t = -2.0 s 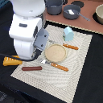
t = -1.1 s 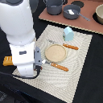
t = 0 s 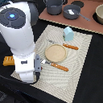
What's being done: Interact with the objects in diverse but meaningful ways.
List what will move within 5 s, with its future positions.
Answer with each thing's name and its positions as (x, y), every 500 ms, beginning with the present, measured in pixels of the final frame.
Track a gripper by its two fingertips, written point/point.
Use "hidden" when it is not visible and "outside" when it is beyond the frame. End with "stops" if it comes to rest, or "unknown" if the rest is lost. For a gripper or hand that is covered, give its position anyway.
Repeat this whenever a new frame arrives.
brown toy sausage: (32, 69) (32, 68) (33, 69) hidden (51, 55) (57, 46) (62, 37) (65, 29) (68, 20) (70, 12) (71, 5)
gripper: (31, 74)/(30, 60) (31, 72)/(30, 65) (30, 71)/(30, 68) (36, 69)/(36, 66) (48, 58)/(47, 55) (58, 47)/(57, 45) (65, 38)/(63, 35) (68, 28)/(67, 26) (69, 21)/(67, 19) (69, 14)/(68, 13) (71, 7)/(69, 6)

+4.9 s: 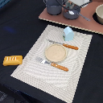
brown toy sausage: (71, 6) (72, 2) (73, 2) (70, 7) (70, 9) (70, 9) (70, 9) hidden hidden (70, 9) (70, 9)
gripper: (71, 8)/(69, 7) (73, 1)/(71, 0) (73, 0)/outside (75, 2)/(71, 0) (80, 2)/outside (79, 6)/(68, 1) (73, 15)/(63, 8) (67, 22)/(57, 14) (59, 30)/(51, 21) (50, 39)/(43, 28) (39, 48)/(35, 35)

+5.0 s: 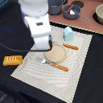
yellow toy pastry with white stripes: (13, 61) (13, 61) (13, 61) (13, 61) (13, 61) (13, 61) (13, 61) (13, 61) (13, 60) (13, 60) (16, 58)
gripper: (39, 48)/(35, 35) (27, 56)/(25, 42) (17, 60)/(17, 46) (13, 63)/(14, 48) (13, 62)/(14, 48) (12, 63)/(13, 49) (10, 67)/(12, 53) (11, 67)/(13, 54) (11, 67)/(13, 54) (12, 65)/(13, 56) (14, 62)/(15, 55)

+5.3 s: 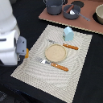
yellow toy pastry with white stripes: (19, 54) (30, 49) (42, 48) (52, 48) (58, 47) (58, 47) (57, 50) (57, 51) stops
gripper: (17, 58)/(17, 50) (30, 49)/(29, 42) (43, 49)/(41, 42) (55, 49)/(52, 42) (62, 49)/(59, 42) (60, 49)/(57, 43) (59, 51)/(56, 44) (61, 51)/(56, 40) (67, 41)/(62, 31) (72, 35)/(66, 25) (75, 27)/(69, 19)

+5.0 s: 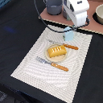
light blue toy milk carton: (68, 34) (68, 34) (68, 34) (68, 34) (68, 34) (68, 34) (67, 34) (65, 35) (61, 38) (49, 51) (36, 63)
gripper: (75, 27)/(69, 19) (74, 28)/(70, 19) (72, 31)/(69, 21) (70, 34)/(67, 24) (69, 36)/(66, 26) (69, 35)/(67, 29) (71, 34)/(70, 27) (69, 31)/(68, 24) (61, 37)/(61, 29) (50, 50)/(52, 42) (38, 64)/(42, 55)

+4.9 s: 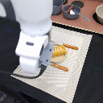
light blue toy milk carton: (36, 63) hidden hidden hidden (41, 74) stops
gripper: (40, 62)/(43, 52) (34, 71)/(38, 61) (38, 74)/(42, 63) (39, 75)/(43, 65) (40, 77)/(45, 63) (47, 71)/(52, 55) (56, 56)/(59, 42) (58, 41)/(59, 28) (57, 32)/(56, 20) (57, 22)/(55, 12) (56, 11)/(53, 2)

